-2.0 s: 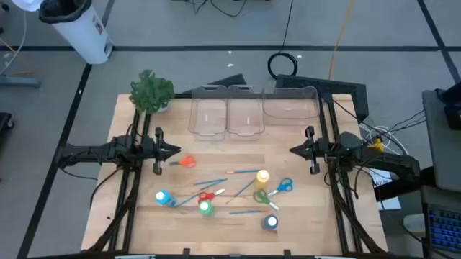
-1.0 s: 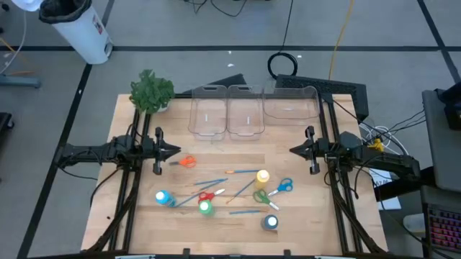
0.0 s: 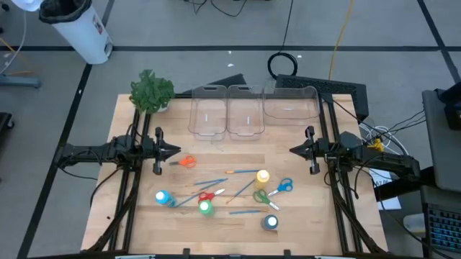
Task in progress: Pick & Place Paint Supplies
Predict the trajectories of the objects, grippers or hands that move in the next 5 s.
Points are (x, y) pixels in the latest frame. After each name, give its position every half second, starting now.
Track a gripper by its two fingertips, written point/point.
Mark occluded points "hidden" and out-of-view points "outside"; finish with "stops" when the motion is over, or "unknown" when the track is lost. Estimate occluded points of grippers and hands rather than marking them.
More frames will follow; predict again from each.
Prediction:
blue scissors: (283, 187) (283, 187) (283, 187) (283, 187) (283, 187) (283, 187) (284, 186) (284, 185) (286, 187) (288, 191) (279, 174)
robot's right gripper: (290, 151)/(290, 151) (290, 151)/(290, 151) (291, 149)/(291, 149) (291, 143)/(291, 143) (285, 150)/(284, 144) (285, 176)/(285, 167) (290, 180)/(289, 173) (292, 176)/(292, 174) (291, 178)/(291, 178) (293, 185)/(293, 185) (279, 165)/(279, 165)

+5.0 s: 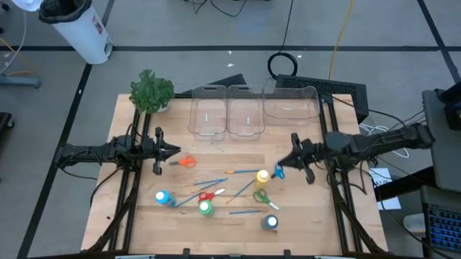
blue scissors: (278, 172) (275, 131) (279, 102) (284, 107) stops
robot's right gripper: (278, 162)/(278, 162) (281, 103)/(281, 103) (288, 99)/(288, 99) (291, 103)/(292, 103) (291, 99)/(294, 96) (266, 131)/(268, 121) (263, 173)/(261, 161) (262, 170)/(260, 158) (262, 170)/(261, 158) (261, 181)/(258, 168) (261, 176)/(259, 163)

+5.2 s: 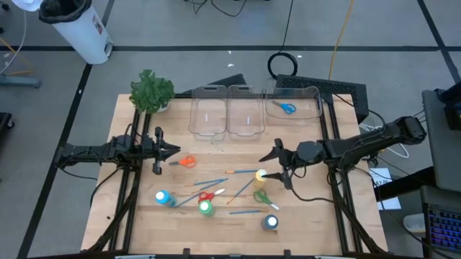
yellow paint bottle: (261, 179) (261, 179) (260, 179) (252, 162) (243, 121) (239, 99) stops
robot's right gripper: (262, 176)/(260, 162) (262, 183)/(259, 168) (262, 178)/(261, 171) (257, 164)/(257, 158) (250, 109)/(251, 105) (239, 86)/(241, 82) (236, 89)/(238, 86) (236, 91)/(239, 86) (234, 95)/(238, 86) (249, 125)/(250, 114) (262, 175)/(259, 165)

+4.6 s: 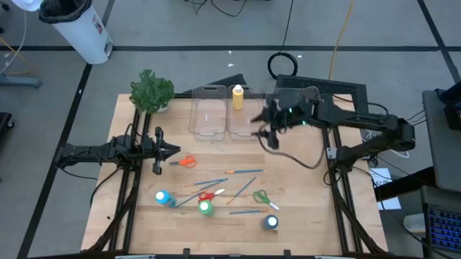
green scissors: (264, 199) (264, 199) (264, 199) (270, 192) (277, 185) (286, 173) (285, 179) (282, 186) (280, 185) (278, 184) (277, 177)
robot's right gripper: (252, 136)/(252, 125) (265, 179)/(263, 169) (264, 190)/(261, 180) (266, 190)/(263, 181) (275, 182)/(274, 172) (292, 169)/(294, 160) (291, 179)/(294, 171) (284, 177)/(286, 168) (283, 178)/(284, 170) (288, 173)/(288, 173) (285, 171)/(285, 171)

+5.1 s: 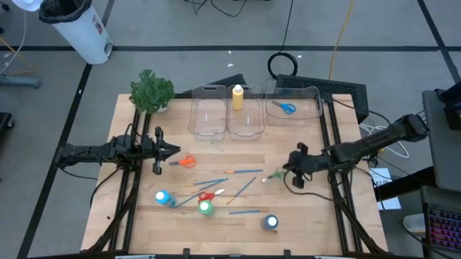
green scissors: (277, 176) (279, 129) (286, 117) (292, 105) stops
robot's right gripper: (284, 166)/(284, 166) (290, 124)/(290, 124) (301, 102)/(301, 102) (298, 101)/(300, 100) (287, 108)/(290, 104) (289, 168)/(285, 163) (300, 184)/(295, 179) (300, 185)/(295, 179) (296, 180)/(292, 173) (297, 202)/(286, 187) (279, 230)/(269, 215)

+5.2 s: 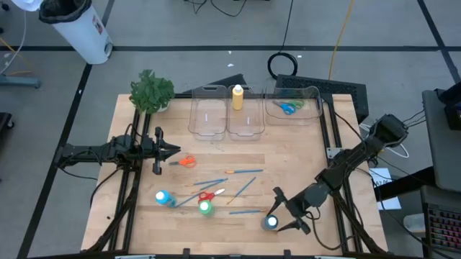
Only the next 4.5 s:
dark grey paint bottle: (270, 222) (268, 219) (270, 222) (268, 225) (251, 199) (245, 167) (242, 134) (241, 124) (243, 111) (251, 99)
robot's right gripper: (277, 231)/(268, 217) (270, 222)/(265, 209) (273, 225)/(270, 218) (272, 226)/(270, 220) (258, 201)/(256, 196) (243, 133)/(244, 129) (248, 113)/(249, 110) (246, 116)/(247, 112) (247, 101)/(249, 97) (251, 90)/(253, 87)

